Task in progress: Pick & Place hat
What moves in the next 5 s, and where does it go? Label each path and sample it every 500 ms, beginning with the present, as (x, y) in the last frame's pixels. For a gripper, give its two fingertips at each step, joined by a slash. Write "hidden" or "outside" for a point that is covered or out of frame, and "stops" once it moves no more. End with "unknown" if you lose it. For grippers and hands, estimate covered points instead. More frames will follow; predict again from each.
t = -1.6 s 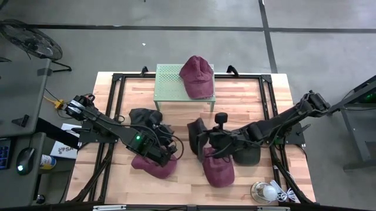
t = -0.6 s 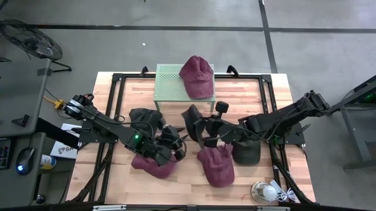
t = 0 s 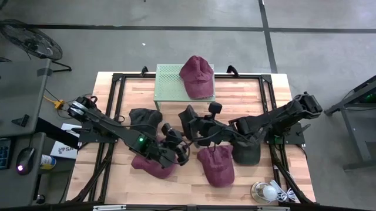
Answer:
dark gray cap: (190, 124) (189, 124) (189, 124) (195, 128) (199, 133) (194, 136) (194, 146) (201, 159) (204, 156) (204, 158) (202, 145)
robot's left gripper: (188, 134)/(193, 142) (189, 130)/(196, 138) (191, 132)/(195, 137) (192, 142)/(192, 142) (188, 151)/(188, 151) (175, 150)/(175, 150) (173, 162)/(173, 163) (179, 163)/(179, 163) (182, 156)/(182, 156) (183, 149)/(182, 151) (181, 135)/(180, 140)
robot's right gripper: (195, 117)/(195, 117) (194, 117)/(194, 117) (193, 119)/(193, 119) (193, 127)/(193, 127) (205, 137)/(206, 131) (213, 138)/(216, 129) (202, 149)/(203, 139) (205, 154)/(202, 144) (206, 156)/(204, 149) (205, 153)/(205, 152) (204, 145)/(204, 145)

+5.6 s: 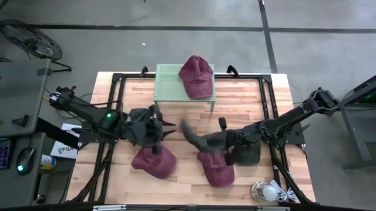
dark gray cap: (204, 139) (201, 123) (199, 109) (199, 106) (199, 106) (199, 105) (200, 104) (200, 102) (201, 101) (202, 100) (204, 99)
robot's left gripper: (175, 126)/(175, 131) (174, 122)/(175, 126) (176, 125)/(177, 129) (181, 124)/(181, 126) (183, 122)/(183, 124) (184, 123)/(184, 124) (187, 127)/(187, 127) (186, 123)/(185, 126) (186, 114)/(185, 117) (187, 115)/(187, 116) (189, 114)/(188, 114)
robot's right gripper: (204, 142)/(204, 141) (202, 134)/(202, 133) (200, 124)/(200, 123) (200, 122)/(200, 121) (199, 121)/(199, 120) stops

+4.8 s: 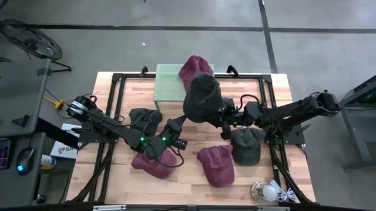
dark gray cap: (203, 99) (206, 98) (206, 97) (205, 97) (204, 98) (203, 98) (201, 97) (195, 89) (182, 74) (167, 59) (156, 60)
robot's left gripper: (188, 114)/(187, 115) (192, 114)/(191, 115) (192, 111)/(191, 114) (191, 112)/(191, 112) (191, 112)/(191, 112) (190, 111)/(190, 111) (188, 108)/(188, 109) (182, 99)/(182, 100) (176, 84)/(176, 85) (161, 70)/(161, 70) (152, 68)/(151, 69)
robot's right gripper: (200, 118)/(200, 118) (202, 118)/(201, 118) (203, 117)/(202, 117) (202, 115)/(202, 115) (202, 116)/(202, 115) (202, 118)/(201, 112) (209, 119)/(210, 111) (216, 130)/(217, 122) (218, 133)/(219, 125) (218, 130)/(220, 122) (218, 127)/(220, 120)

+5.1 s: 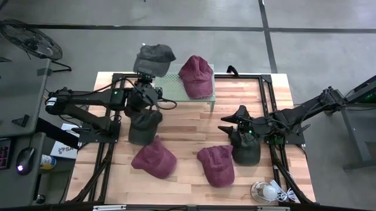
dark gray cap: (154, 60) (159, 68) (162, 69) (167, 71) (167, 74) (164, 76) (161, 78) (155, 82) (147, 86) (140, 89) (139, 90)
robot's left gripper: (150, 70)/(150, 70) (156, 76)/(156, 76) (163, 78)/(163, 79) (169, 80)/(169, 81) (173, 85)/(173, 85) (173, 87)/(172, 90) (177, 92)/(173, 97) (175, 87)/(172, 93) (152, 75)/(155, 83) (139, 74)/(144, 82) (134, 76)/(141, 80)

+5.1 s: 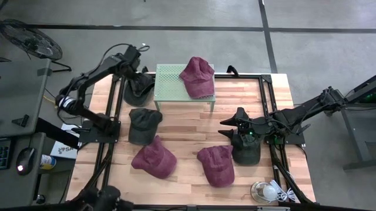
dark gray cap: (139, 90) (139, 90) (139, 90) (139, 90) (139, 90) (140, 91) (138, 90) (135, 83) (132, 74) (151, 84) (175, 98)
robot's left gripper: (131, 75)/(139, 79) (130, 75)/(139, 77) (128, 74)/(137, 76) (127, 75)/(135, 77) (126, 78)/(135, 80) (131, 82)/(132, 82) (130, 78)/(130, 78) (128, 69)/(129, 69) (121, 58)/(121, 58) (138, 66)/(138, 67) (165, 79)/(165, 80)
robot's right gripper: (218, 131)/(219, 124) (218, 131)/(220, 124) (218, 131)/(220, 124) (219, 134)/(220, 126) (219, 135)/(220, 127) (219, 134)/(220, 126) (219, 134)/(220, 126) (219, 134)/(220, 126) (219, 133)/(220, 125) (217, 135)/(218, 126) (206, 133)/(208, 124)

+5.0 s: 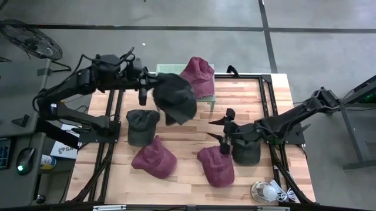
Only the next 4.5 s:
dark gray cap: (175, 98) (187, 102) (190, 101) (193, 100) (196, 100) (197, 100) (198, 100) (198, 101) stops
robot's left gripper: (165, 79)/(165, 80) (177, 83)/(177, 83) (181, 83)/(181, 83) (186, 84)/(186, 85) (187, 85)/(187, 85) (187, 85)/(187, 86) (189, 87)/(189, 87) (191, 86)/(191, 88) (192, 87)/(192, 89) (188, 91)/(188, 93)
robot's right gripper: (206, 133)/(208, 124) (197, 123)/(201, 115) (196, 121)/(202, 114) (200, 120)/(204, 116) (202, 122)/(202, 121) (199, 126)/(203, 121) (199, 123)/(204, 117) (204, 119)/(205, 117) (205, 117)/(205, 116) (207, 116)/(208, 115)

